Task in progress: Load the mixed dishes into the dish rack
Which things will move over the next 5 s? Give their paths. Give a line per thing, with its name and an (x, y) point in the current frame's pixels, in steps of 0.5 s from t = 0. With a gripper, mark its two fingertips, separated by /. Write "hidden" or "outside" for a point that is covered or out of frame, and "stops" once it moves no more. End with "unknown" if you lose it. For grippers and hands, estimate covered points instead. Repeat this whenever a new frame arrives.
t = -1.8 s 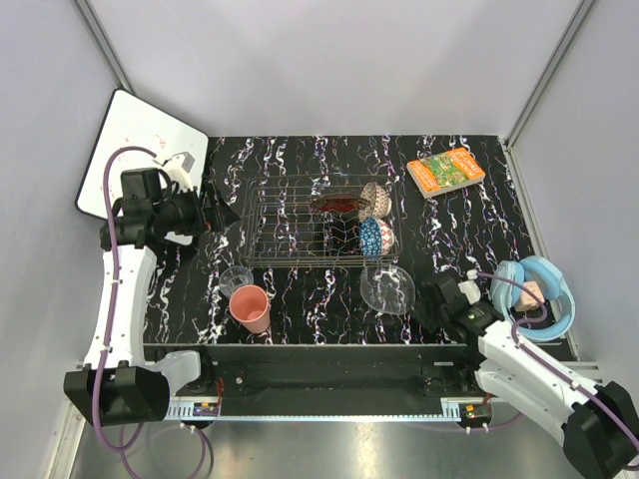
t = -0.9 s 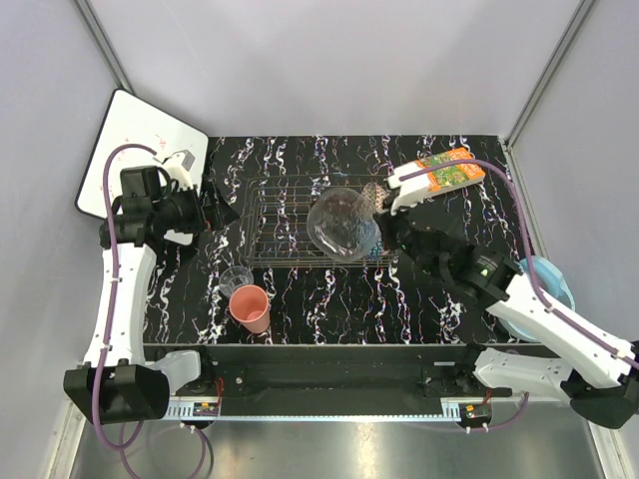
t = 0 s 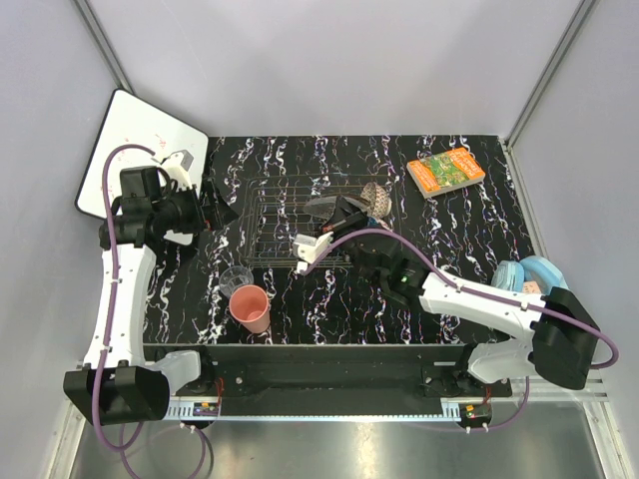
clear glass plate: (332, 207) (338, 202) (339, 202) (339, 203) (339, 218) stops
left gripper: (239, 217)/(230, 221) (239, 217)/(230, 221) (239, 217)/(230, 221) (239, 217)/(230, 221) (239, 217)/(230, 221) (239, 217)/(230, 221) (234, 220)/(226, 224) (230, 233)/(223, 236) (228, 240)/(219, 243) (212, 241)/(212, 230) (205, 238)/(208, 222)
right gripper: (335, 209)/(340, 200) (338, 204)/(343, 196) (340, 205)/(344, 197) (342, 207)/(346, 200) (344, 224)/(348, 217) (347, 232)/(356, 223) (358, 237)/(360, 220) (346, 280)/(346, 250) (293, 297)/(287, 263) (264, 308)/(249, 281) (250, 308)/(235, 293)

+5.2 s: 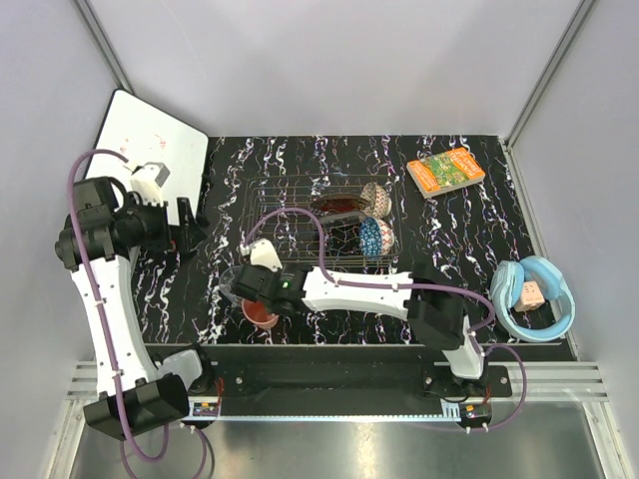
pink plastic cup: (260, 308) (303, 269) (305, 246) (278, 233) (264, 219) (262, 215) (258, 206) (258, 207) (271, 208) (273, 215) (273, 218)
left gripper: (207, 237)/(209, 222) (221, 208)/(213, 212) (238, 208)/(231, 210) (253, 223)/(246, 223) (253, 227)/(248, 222) (252, 226)/(247, 219) (251, 218)/(246, 210) (256, 216)/(253, 201) (273, 214)/(263, 200) (278, 218)/(262, 202) (280, 220)/(262, 205)
right gripper: (249, 304)/(237, 293) (316, 262)/(322, 248) (332, 245)/(334, 229) (310, 228)/(308, 213) (296, 217)/(294, 201) (294, 213)/(292, 198) (304, 218)/(307, 211) (355, 218)/(362, 216) (382, 234)/(389, 232) (390, 245)/(397, 243) (390, 250)/(397, 248)

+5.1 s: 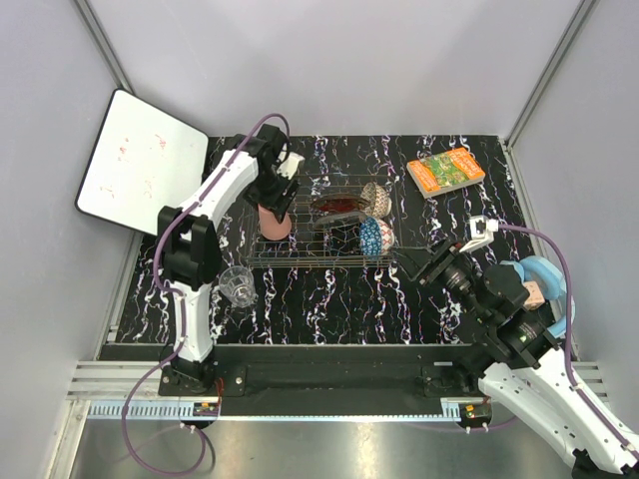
clear drinking glass: (238, 285) (238, 285) (238, 285) (238, 285) (238, 285) (238, 285) (237, 285) (233, 282) (242, 256) (259, 229) (261, 229)
left gripper: (281, 221)/(263, 206) (283, 219)/(265, 203) (286, 220)/(257, 205) (258, 226)/(241, 211) (204, 263)/(215, 249) (210, 287)/(222, 272) (223, 280)/(234, 267) (223, 276)/(229, 270) (228, 249)/(233, 241) (240, 220)/(243, 210) (243, 219)/(246, 210)
right gripper: (390, 250)/(397, 249) (389, 253)/(396, 250) (387, 253)/(394, 250) (352, 262)/(358, 250) (281, 283)/(280, 252) (265, 289)/(257, 257) (300, 285)/(296, 255) (311, 288)/(308, 256) (303, 275)/(306, 254) (289, 254)/(300, 248) (278, 253)/(289, 241)

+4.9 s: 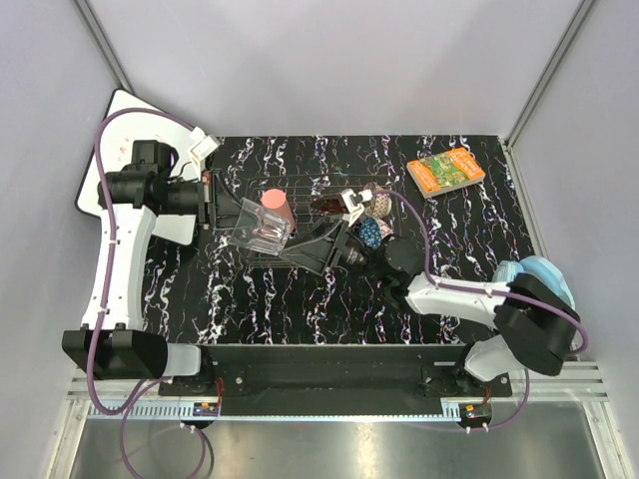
clear drinking glass: (261, 229) (263, 231) (263, 231) (273, 234) (273, 225) (276, 228) (283, 240) (283, 244) stops
left gripper: (243, 219)/(246, 210) (244, 221)/(247, 212) (245, 222)/(248, 213) (244, 238)/(248, 223) (231, 235)/(227, 227) (220, 237)/(212, 225) (219, 239)/(209, 223) stops
right gripper: (280, 254)/(291, 243) (269, 249)/(280, 232) (260, 244)/(270, 229) (266, 247)/(278, 230) (264, 236)/(281, 224) (264, 239)/(285, 227) (269, 252)/(291, 239) (269, 257)/(294, 243) (268, 261)/(298, 245) (270, 263)/(302, 247) (291, 263)/(317, 246)

